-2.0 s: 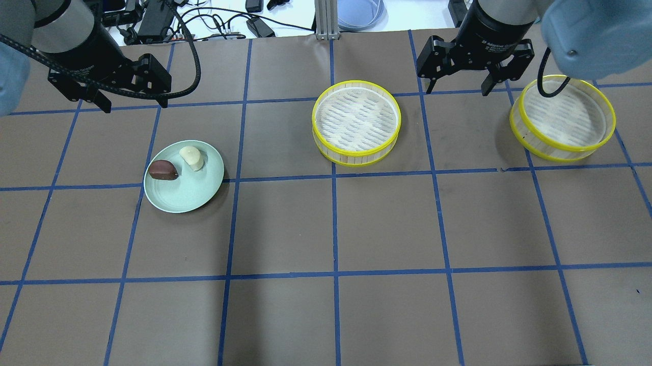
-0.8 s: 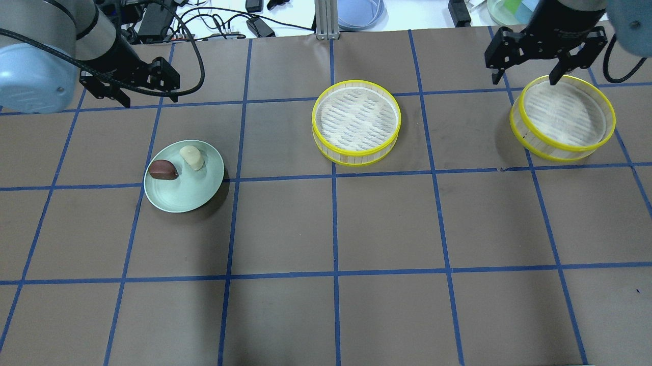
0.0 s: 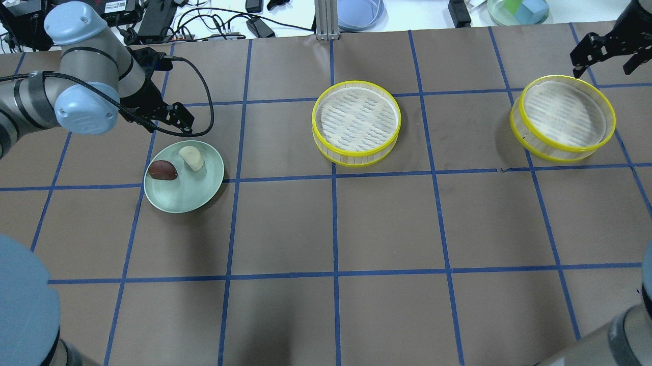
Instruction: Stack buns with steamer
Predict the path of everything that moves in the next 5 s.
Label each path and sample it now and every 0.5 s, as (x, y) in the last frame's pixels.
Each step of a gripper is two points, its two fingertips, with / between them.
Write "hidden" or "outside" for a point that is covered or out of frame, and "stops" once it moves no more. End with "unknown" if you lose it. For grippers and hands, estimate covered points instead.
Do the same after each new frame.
white bun: (192, 158) (193, 159) (192, 162) (190, 165) (189, 166) (189, 166) (185, 167) (183, 157) (217, 129) (266, 95) (324, 111)
yellow-rimmed steamer tray: (562, 118) (562, 118) (562, 118) (562, 118) (563, 118) (568, 116) (573, 105) (570, 95) (557, 85) (541, 74) (519, 63)
pale green plate: (183, 176) (182, 177) (177, 179) (171, 184) stops
robot's left gripper: (160, 136)/(191, 141) (177, 143)/(205, 146) (189, 154)/(200, 154) (190, 146)/(190, 146) (182, 151)/(197, 150) (164, 166)/(197, 163) (174, 169)/(193, 167) (181, 161)/(185, 160) (206, 124)/(210, 123) (277, 93)/(280, 91) (324, 112)/(328, 110)
robot's right gripper: (589, 79)/(633, 74) (599, 98)/(639, 95) (592, 110)/(627, 104) (596, 115)/(618, 111) (605, 116)/(613, 115) (613, 110)/(616, 109) (622, 100)/(625, 100) (621, 91)/(625, 91) (614, 81)/(618, 80) (596, 67)/(601, 67) (580, 59)/(585, 59)

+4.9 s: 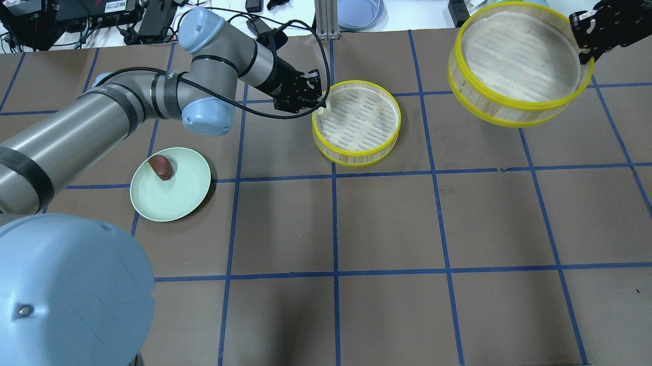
white bun: (323, 108) (330, 128) (327, 129) (336, 130) (345, 130) (346, 130) hidden hidden hidden hidden hidden
brown bun: (161, 167) (161, 167) (161, 167) (161, 167) (161, 167) (161, 167) (161, 167) (161, 166) (160, 163) (169, 136) (203, 112)
yellow-rimmed steamer tray: (521, 64) (512, 60) (493, 57) (463, 60) (433, 63) (399, 73) (359, 94) (358, 100) (357, 105) stops
robot's left gripper: (320, 107)/(323, 105) (328, 129)/(337, 123) (321, 124)/(345, 104) (307, 107)/(335, 83) (209, 98)/(242, 82) (151, 132)/(186, 126) (140, 157)/(174, 155) (149, 167)/(174, 166) (159, 163)/(167, 162) (167, 134)/(174, 132) (201, 111)/(205, 109)
robot's right gripper: (583, 61)/(587, 61) (573, 58)/(578, 58) (553, 57)/(558, 58) (509, 67)/(513, 67) (477, 71)/(481, 71) (432, 85)/(436, 86) (404, 103)/(407, 103) (398, 110)/(401, 111) (401, 111)/(404, 112) (401, 116)/(404, 117) (400, 118)/(404, 119)

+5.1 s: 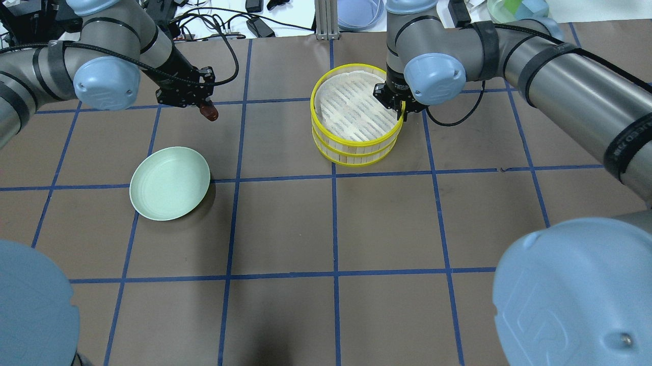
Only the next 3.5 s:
brown bun: (207, 110) (225, 93) (247, 84) (265, 75) (295, 81) (330, 101) (336, 100) (340, 97)
robot's left gripper: (204, 109)/(208, 107) (222, 92)/(226, 90) (245, 83)/(249, 80) (260, 76)/(264, 72) (310, 85)/(313, 81) (323, 100)/(333, 90) (310, 100)/(338, 73) (238, 80)/(273, 60)
robot's right gripper: (400, 118)/(404, 119) (399, 114)/(405, 115) (395, 104)/(409, 107) (396, 74)/(438, 80) (427, 89)/(479, 88) (434, 112)/(487, 106) (425, 95)/(475, 86) (422, 87)/(472, 77)

